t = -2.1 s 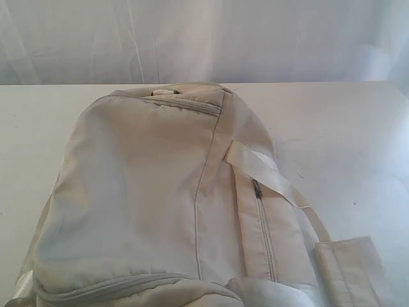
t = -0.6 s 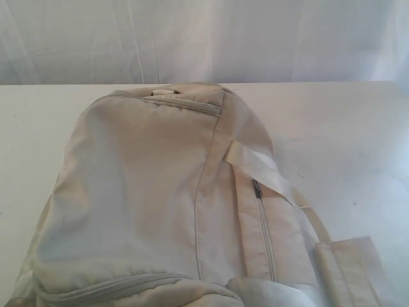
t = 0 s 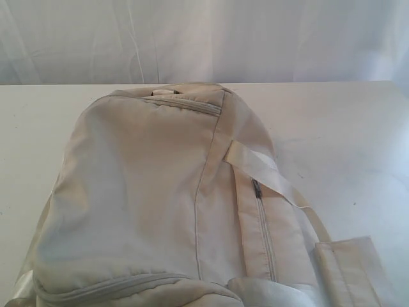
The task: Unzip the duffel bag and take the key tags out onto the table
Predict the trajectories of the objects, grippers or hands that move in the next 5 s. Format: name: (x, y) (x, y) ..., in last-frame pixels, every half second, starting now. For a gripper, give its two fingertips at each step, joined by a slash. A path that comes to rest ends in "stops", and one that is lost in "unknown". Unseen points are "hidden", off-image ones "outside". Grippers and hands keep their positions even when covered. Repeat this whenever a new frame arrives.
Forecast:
beige duffel bag: (174, 208) (174, 208) (174, 208) (174, 208) (171, 208) (164, 207) (157, 206) (150, 205) (144, 205) (157, 207) (199, 211)
robot's left gripper: outside outside outside (21, 208)/(21, 211) (109, 250)/(111, 261) (134, 255)/outside (56, 232)/(57, 239) (17, 162)/(34, 203) outside/(7, 190) outside (13, 196)/(45, 233)
robot's right gripper: outside outside outside (402, 193)/(402, 193) (404, 184)/(404, 184) (405, 184)/(405, 184) (407, 179)/(407, 179) (385, 185)/(385, 185) (271, 96)/(300, 90) (214, 116)/(226, 108) (357, 145)/(359, 144)

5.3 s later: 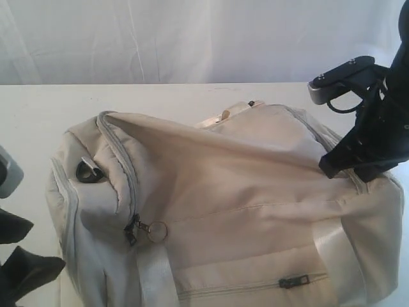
beige duffel bag: (224, 214) (212, 211) (201, 207) (194, 205) stops
robot's left gripper: (29, 181)/(71, 209) (72, 165)/(114, 184) (71, 178)/(78, 181) (38, 159)/(45, 164) (9, 138)/(37, 157) (10, 139)/(38, 158) (13, 138)/(41, 157) stops
robot's right gripper: (367, 178)/(370, 177) (350, 163)/(384, 147) (343, 131)/(388, 117) (280, 136)/(315, 121) (120, 213)/(133, 178) (99, 233)/(110, 196) (104, 242)/(114, 208) (106, 247)/(115, 215) (106, 248)/(110, 231) (108, 240)/(111, 226) (108, 238)/(113, 223)

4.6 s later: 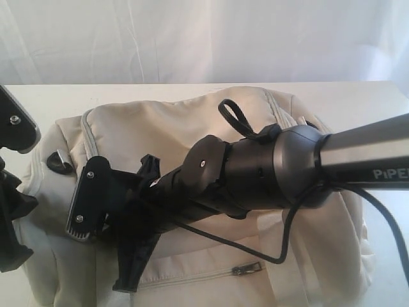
robot's left gripper: (15, 140)/(42, 158) (15, 140)/(43, 158) (15, 140)/(43, 158) (15, 140)/(43, 158) (15, 140)/(43, 158) (15, 140)/(43, 158) (15, 140)/(43, 158) (15, 140)/(43, 158) (15, 140)/(43, 158) (15, 140)/(43, 158) (34, 120)/(79, 141)
robot's right gripper: (108, 238)/(112, 225) (106, 243)/(115, 218) (110, 255)/(122, 220) (114, 248)/(119, 233) (106, 226)/(106, 225) (105, 261)/(119, 227) (97, 256)/(107, 232) (105, 229)/(115, 205) (104, 211)/(114, 186) (105, 153)/(115, 130) (104, 138)/(114, 114)

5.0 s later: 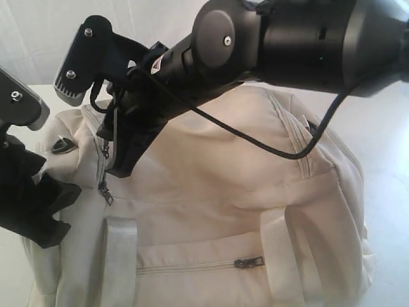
robot's left gripper: (34, 120)/(79, 141) (63, 141)/(91, 152) (66, 150)/(74, 153) (57, 163)/(64, 166) (33, 169)/(40, 172) (30, 169)/(37, 172) stops
robot's right gripper: (104, 138)/(114, 114) (105, 139)/(116, 115) (98, 127)/(110, 105) (77, 122)/(90, 102) (103, 68)/(103, 67) (123, 96)/(123, 96) (62, 136)/(94, 118) (51, 151)/(84, 128) (51, 168)/(81, 145) (53, 150)/(73, 137) (46, 121)/(68, 106)

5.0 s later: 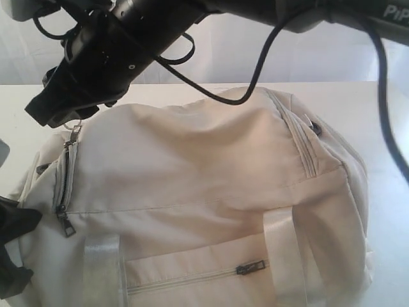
robot's left gripper: (30, 166)/(38, 169) (31, 163)/(39, 167) (30, 164)/(38, 168) (35, 173)/(43, 178) (34, 176)/(41, 180) (34, 176)/(41, 181) (33, 177)/(40, 182) (33, 177)/(40, 182) (33, 177)/(40, 182) (33, 175)/(40, 180) (32, 181)/(39, 186)
robot's right gripper: (46, 121)/(68, 106) (42, 105)/(64, 91) (40, 108)/(61, 98) (56, 86)/(56, 86) (77, 159)/(77, 158) (105, 173)/(109, 170) (72, 177)/(92, 159) (64, 189)/(80, 166) (85, 161)/(85, 161) (74, 115)/(75, 115) (98, 86)/(98, 86)

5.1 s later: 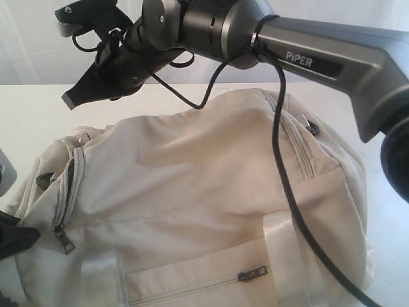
beige duffel bag: (194, 208) (194, 208) (194, 208) (194, 208) (194, 207) (185, 206) (178, 206) (176, 205) (177, 205) (178, 205) (180, 206)
robot's left gripper: (32, 181)/(39, 186) (32, 181)/(39, 187) (32, 181)/(39, 186) (32, 181)/(39, 186) (32, 180)/(39, 185) outside outside outside outside outside outside
robot's right gripper: (98, 93)/(98, 93) (66, 129)/(98, 119) (63, 148)/(96, 141) (67, 148)/(85, 145) (75, 114)/(76, 114) (91, 87)/(93, 86) (125, 80)/(126, 80) (173, 82)/(174, 82) (224, 64)/(225, 64) (275, 73)/(276, 72) (298, 92)/(299, 92)

